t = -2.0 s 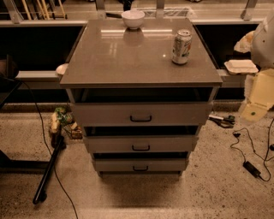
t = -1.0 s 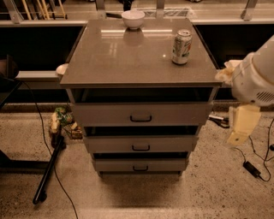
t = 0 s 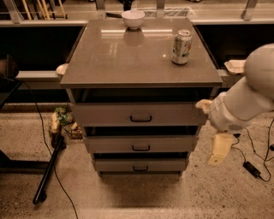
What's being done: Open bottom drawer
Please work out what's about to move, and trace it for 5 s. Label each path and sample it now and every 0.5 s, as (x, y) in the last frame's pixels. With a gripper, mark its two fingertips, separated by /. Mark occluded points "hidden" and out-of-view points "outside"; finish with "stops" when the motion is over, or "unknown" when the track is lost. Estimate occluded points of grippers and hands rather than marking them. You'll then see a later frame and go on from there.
robot gripper with yellow fingers: (197, 106)/(210, 164) (183, 124)/(194, 178) (177, 132)/(186, 184) (174, 140)/(183, 189) (170, 152)/(179, 197) (166, 160)/(175, 202) (161, 166)/(171, 205) (160, 166)/(170, 203) (158, 164)/(168, 200) (157, 161)/(166, 196) (156, 157)/(164, 191)

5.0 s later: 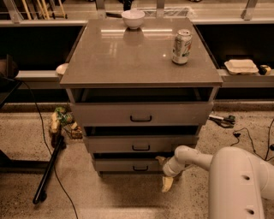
robot gripper with yellow fingers: (156, 157)/(164, 191) (156, 155)/(162, 187) (157, 153)/(160, 183) (156, 157)/(159, 179) (155, 160)/(158, 175) (155, 163)/(157, 172) (155, 165)/(158, 174) (156, 164)/(158, 175) (157, 161)/(160, 179) (156, 158)/(160, 186) (158, 163)/(161, 194)

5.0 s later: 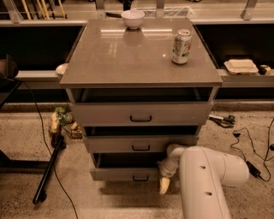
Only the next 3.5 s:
grey drawer with black handle: (140, 169) (140, 170) (140, 171) (140, 175) (141, 177) stops
robot gripper with yellow fingers: (158, 163)/(161, 194) (160, 167)/(162, 195) (161, 170)/(162, 190) (163, 179)/(164, 189) (164, 184)/(164, 193) (164, 187)/(165, 195) (164, 187)/(165, 195) (164, 186)/(164, 200)

